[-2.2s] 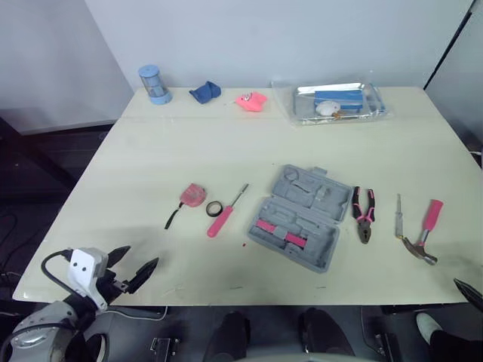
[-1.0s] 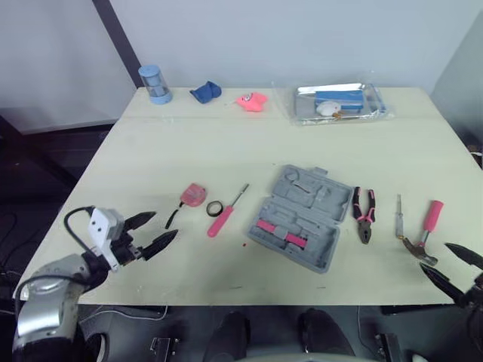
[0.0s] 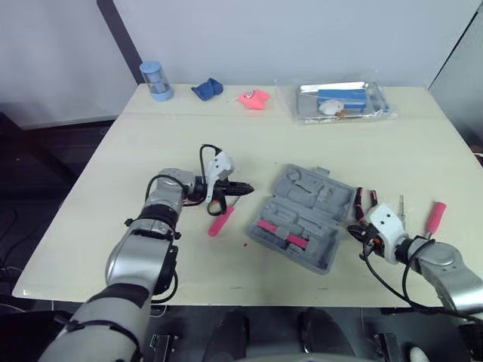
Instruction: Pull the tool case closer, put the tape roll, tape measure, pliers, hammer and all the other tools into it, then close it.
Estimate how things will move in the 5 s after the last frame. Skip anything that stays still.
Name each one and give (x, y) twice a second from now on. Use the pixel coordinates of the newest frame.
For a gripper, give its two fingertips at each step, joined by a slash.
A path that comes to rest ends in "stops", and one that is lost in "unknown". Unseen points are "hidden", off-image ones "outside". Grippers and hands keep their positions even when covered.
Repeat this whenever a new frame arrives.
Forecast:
grey tool case: (300, 218) (300, 218) (301, 219) (302, 220) (300, 223) (295, 231) (293, 246) (290, 258) (288, 268) stops
left gripper: (251, 186)/(254, 189) (260, 188)/(263, 192) (264, 191)/(267, 194) (268, 195)/(271, 197) (269, 200)/(272, 202) (264, 210)/(267, 213) (257, 228)/(260, 231) (251, 243)/(254, 246) (247, 257)/(249, 260) (248, 260)/(251, 263) (241, 259)/(244, 263)
right gripper: (346, 228)/(349, 226) (342, 228)/(344, 225) (340, 228)/(342, 225) (338, 227)/(341, 225) (336, 227)/(338, 226) (333, 234)/(335, 233) (330, 244)/(333, 242) (327, 253)/(330, 251) (325, 261)/(327, 259) (325, 263)/(328, 261) (338, 260)/(340, 258)

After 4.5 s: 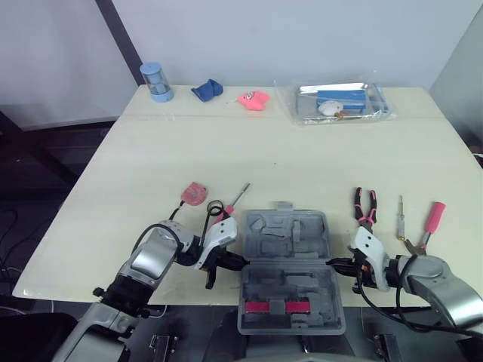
left gripper: (248, 260)/(251, 263) (241, 259)/(244, 263) (230, 252)/(232, 256) (176, 239)/(185, 245) (114, 251)/(137, 261) (117, 244)/(140, 262) (148, 224)/(160, 250) (171, 215)/(173, 241) (193, 212)/(188, 236) (210, 209)/(202, 226) (217, 202)/(212, 211)
right gripper: (325, 263)/(328, 261) (338, 260)/(340, 258) (362, 250)/(363, 248) (426, 244)/(430, 241) (469, 274)/(475, 264) (449, 272)/(461, 249) (392, 252)/(404, 218) (364, 250)/(368, 209) (366, 250)/(369, 209) (368, 252)/(369, 211) (368, 255)/(369, 214)

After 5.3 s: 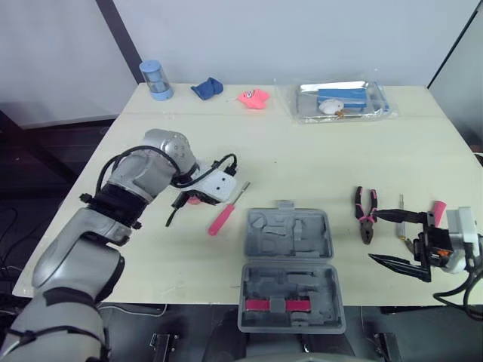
left gripper: (220, 196)/(217, 203) (261, 219)/(257, 227) (264, 223)/(261, 231) (262, 223)/(259, 232) (261, 223)/(258, 231) (261, 222)/(258, 230) (264, 218)/(260, 227) (268, 212)/(265, 221) (271, 207)/(270, 216) (272, 206)/(273, 213) (272, 204)/(273, 213)
right gripper: (368, 254)/(370, 213) (377, 253)/(381, 213) (380, 255)/(383, 215) (384, 253)/(388, 214) (384, 255)/(388, 216) (384, 255)/(388, 216) (384, 255)/(389, 216) (384, 256)/(389, 216) (384, 257)/(389, 217) (380, 258)/(389, 219) (378, 257)/(389, 219)

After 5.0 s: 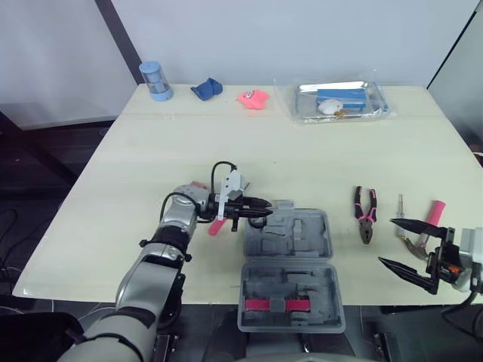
pink tape measure: (193, 195) (193, 195) (193, 195) (193, 195) (193, 195) (193, 195) (193, 195) (193, 195) (193, 195) (196, 194) (187, 213)
left gripper: (272, 204)/(273, 213) (270, 215)/(272, 222) (266, 207)/(268, 215) (220, 214)/(229, 224) (145, 231)/(167, 244) (127, 237)/(151, 250) (135, 231)/(159, 242) (152, 218)/(176, 227) (169, 205)/(193, 212) (183, 201)/(186, 201) (185, 227)/(188, 228)
right gripper: (378, 257)/(389, 219) (377, 256)/(389, 219) (372, 258)/(382, 219) (394, 261)/(408, 229) (434, 265)/(457, 247) (451, 266)/(478, 252) (440, 264)/(464, 246) (414, 261)/(432, 234) (388, 259)/(400, 222) (382, 256)/(393, 218) (380, 262)/(387, 219)

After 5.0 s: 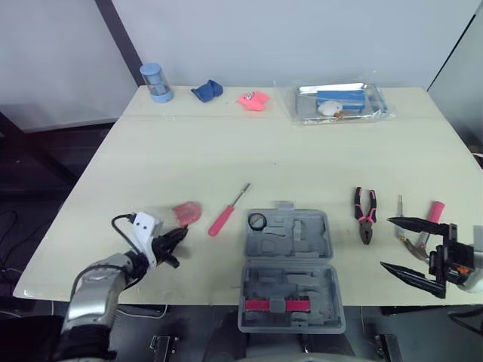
pink tape measure: (187, 213) (184, 251) (184, 252) (183, 252) (183, 252) (183, 251) (189, 238) (245, 225) (301, 211) (306, 210) (345, 244)
left gripper: (185, 227)/(188, 228) (187, 265)/(190, 266) (176, 271)/(193, 285) (165, 244)/(189, 264) (177, 239)/(197, 259) (176, 241)/(196, 256) (186, 225)/(202, 248) (247, 212)/(252, 238) (309, 198)/(303, 228) (313, 195)/(309, 227) (296, 202)/(285, 242)
right gripper: (380, 262)/(387, 219) (371, 271)/(371, 224) (370, 269)/(371, 222) (369, 266)/(369, 220) (368, 264)/(369, 219) (368, 266)/(368, 220) (363, 255)/(367, 214) (334, 237)/(339, 215) (304, 219)/(311, 216) (304, 212)/(309, 215) (345, 247)/(350, 249)

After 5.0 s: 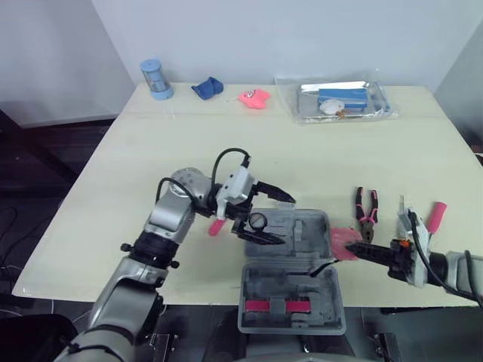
pink tape measure: (345, 244) (355, 260) (358, 266) (358, 266) (358, 266) (358, 266) (372, 253) (340, 225) (327, 223) (314, 221) (315, 222)
left gripper: (296, 202)/(285, 242) (276, 220)/(262, 266) (264, 228)/(249, 276) (257, 226)/(243, 276) (255, 228)/(241, 280) (255, 228)/(241, 280) (249, 221)/(241, 271) (223, 203)/(225, 244) (221, 203)/(224, 243) stops
right gripper: (345, 247)/(350, 249) (351, 261)/(356, 264) (374, 268)/(384, 260) (372, 284)/(375, 248) (359, 282)/(361, 248) (356, 280)/(359, 252) (372, 268)/(372, 237) (341, 238)/(339, 209) (329, 236)/(328, 209) (317, 235)/(317, 209) (314, 229)/(315, 208)

